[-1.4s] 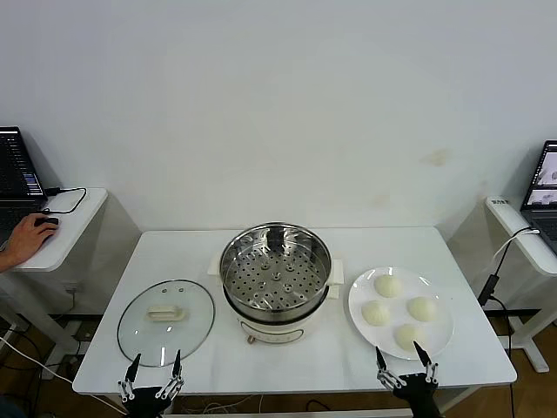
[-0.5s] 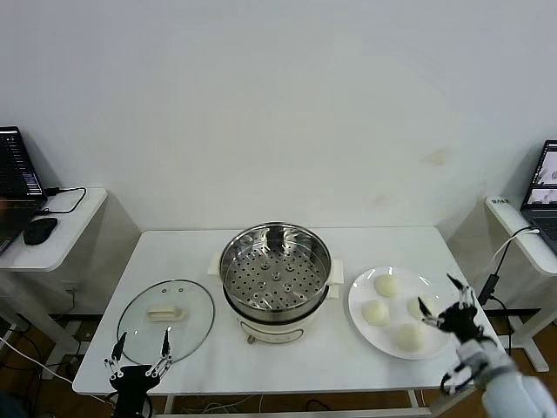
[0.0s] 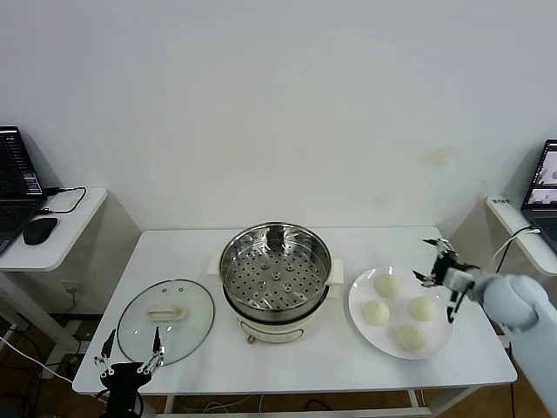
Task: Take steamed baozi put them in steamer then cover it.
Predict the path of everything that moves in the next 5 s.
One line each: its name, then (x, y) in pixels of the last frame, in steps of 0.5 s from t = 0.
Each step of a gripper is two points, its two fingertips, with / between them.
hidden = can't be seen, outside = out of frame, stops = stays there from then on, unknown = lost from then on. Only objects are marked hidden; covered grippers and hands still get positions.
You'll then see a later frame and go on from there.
white baozi: (387, 286) (387, 286) (387, 286) (387, 286) (387, 285) (386, 285) (383, 262) (349, 221) (301, 217) (279, 237) (276, 247)
robot's left gripper: (113, 332)/(157, 329) (108, 330)/(151, 327) (101, 331)/(145, 328) (98, 329)/(143, 326) (98, 330)/(143, 326) (98, 329)/(143, 326) (98, 327)/(143, 324) (96, 322)/(141, 319) (85, 322)/(131, 318) (81, 321)/(128, 316) (80, 319)/(127, 314)
robot's right gripper: (411, 245)/(405, 275) (401, 264)/(405, 294) (396, 274)/(403, 301) (392, 274)/(399, 300) (387, 275)/(392, 297) (388, 278)/(392, 294) (382, 246)/(386, 263) (334, 195)/(342, 214) (279, 216)/(293, 232) (271, 236)/(288, 247) (267, 244)/(285, 252)

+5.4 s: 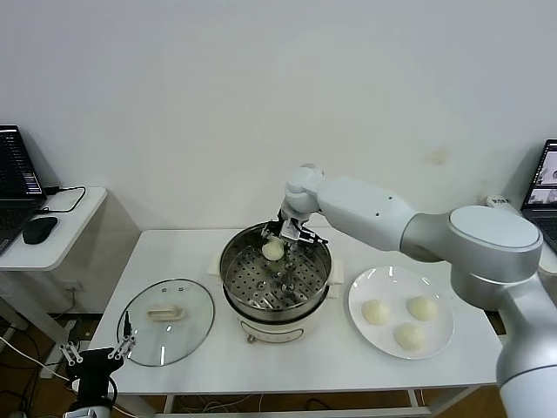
white baozi: (375, 313) (375, 313) (375, 313) (375, 313) (375, 313) (375, 313) (375, 312) (376, 308) (379, 283) (344, 239) (280, 242)
robot's left gripper: (80, 318)/(127, 313) (83, 314)/(130, 311) (85, 309)/(131, 307) (87, 309)/(133, 308) (88, 309)/(135, 308) (86, 310)/(133, 309) (88, 311)/(135, 310) (89, 311)/(135, 310) (92, 305)/(138, 305) (89, 303)/(136, 302) (81, 303)/(129, 301)
robot's right gripper: (264, 243)/(285, 251) (266, 221)/(292, 240) (329, 216)/(348, 247) (380, 256)/(392, 289) (390, 286)/(401, 317) (375, 295)/(385, 325) (372, 301)/(381, 327) (373, 300)/(380, 322) (378, 262)/(385, 286) (324, 223)/(330, 249) (266, 237)/(271, 263)

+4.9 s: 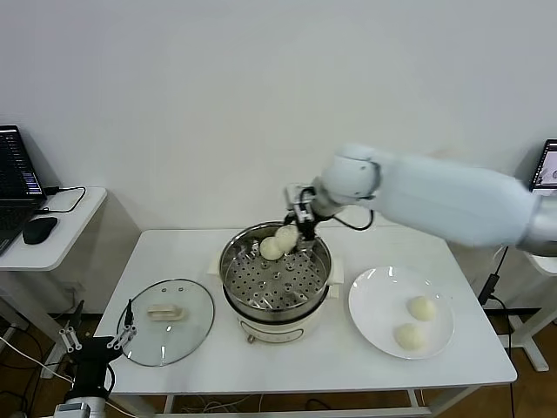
white baozi: (287, 238) (253, 260) (245, 272) stops
white baozi: (410, 337) (410, 337) (410, 337) (410, 337) (410, 337) (410, 337) (410, 337) (410, 337) (410, 336) (409, 321) (389, 266)
robot's left gripper: (82, 303)/(129, 301) (78, 304)/(126, 302) (79, 304)/(127, 303) (85, 299)/(133, 298) (91, 301)/(138, 301) (93, 305)/(140, 305) (92, 307)/(140, 307) (91, 309)/(138, 308) (92, 309)/(139, 308) (92, 306)/(140, 305) (94, 303)/(141, 303)
robot's right gripper: (275, 233)/(280, 258) (246, 254)/(250, 278) (248, 254)/(252, 285) (293, 232)/(303, 264) (372, 257)/(387, 290) (413, 307)/(428, 342) (414, 316)/(428, 350) (409, 321)/(421, 352) (407, 326)/(415, 350) (408, 310)/(416, 333) (393, 238)/(398, 261)

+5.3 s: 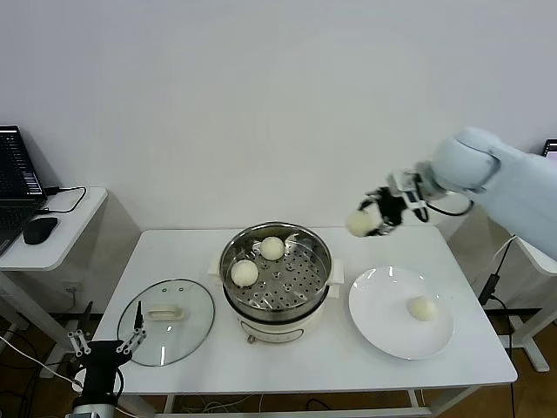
white baozi: (361, 223) (288, 247) (278, 272) (274, 290) (273, 295) stops
robot's left gripper: (90, 304)/(139, 304) (79, 301)/(129, 299) (74, 302)/(124, 299) (74, 303)/(124, 299) (74, 300)/(124, 296) (73, 293)/(124, 290) (84, 291)/(133, 291) (89, 297)/(138, 297) (86, 300)/(135, 300) stops
robot's right gripper: (345, 210)/(352, 234) (276, 244)/(292, 264) (263, 271)/(285, 282) (261, 290)/(286, 297) (259, 277)/(293, 288) (315, 227)/(340, 254) (395, 247)/(409, 280) (431, 274)/(441, 306) (430, 286)/(438, 316) (419, 293)/(427, 322) (417, 296)/(424, 319)

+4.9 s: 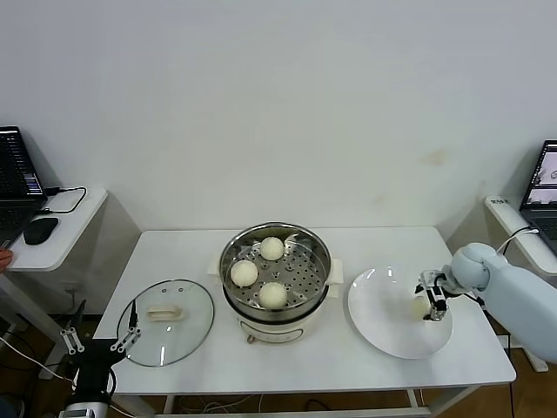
white baozi: (422, 308) (421, 305) (425, 294) (374, 256) (314, 239) (294, 255) (302, 266) (302, 269) stops
robot's left gripper: (84, 302)/(133, 302) (84, 301)/(134, 301) (85, 297)/(135, 298) (91, 294)/(140, 295) (87, 295)/(137, 296) (82, 295)/(133, 295) (83, 295)/(133, 295) (84, 294)/(135, 294) (83, 297)/(133, 296) (90, 304)/(139, 303) (99, 310)/(147, 312)
robot's right gripper: (417, 295)/(424, 320) (419, 299)/(424, 316) (422, 284)/(427, 302) (378, 241)/(382, 261) (313, 230)/(316, 251) (296, 248)/(300, 267) (302, 257)/(308, 278) (300, 240)/(309, 270) (304, 211)/(301, 245) (339, 189)/(314, 217) (414, 234)/(378, 247)

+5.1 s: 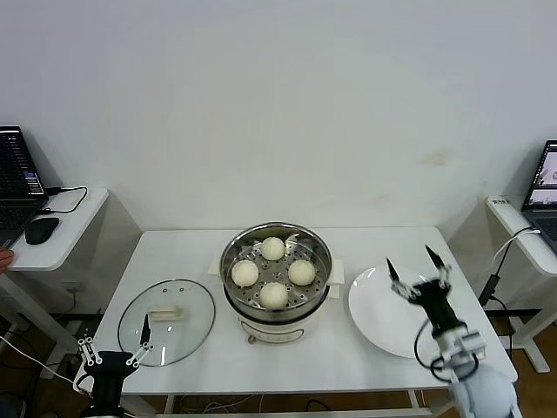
glass lid with cream handle: (166, 322) (166, 322) (166, 322) (166, 322) (166, 322) (166, 322) (165, 323) (160, 321) (148, 304) (141, 274) (199, 265)
robot's left gripper: (99, 311)/(146, 316) (117, 327)/(147, 344) (154, 316)/(169, 337) (152, 303)/(161, 324) (155, 293)/(163, 315) (158, 283)/(165, 305) (161, 285)/(165, 298) (158, 293)/(159, 295) (129, 277)/(130, 279) (131, 240)/(132, 242) (197, 230)/(198, 232)
robot's right gripper: (427, 250)/(390, 261) (453, 301)/(413, 306) (461, 323)/(420, 325) (461, 331)/(420, 333) (460, 336)/(419, 339) (459, 339)/(419, 341) (456, 339)/(417, 341) (451, 337)/(412, 340) (443, 334)/(404, 338) (436, 333)/(398, 338) (426, 331)/(389, 335)

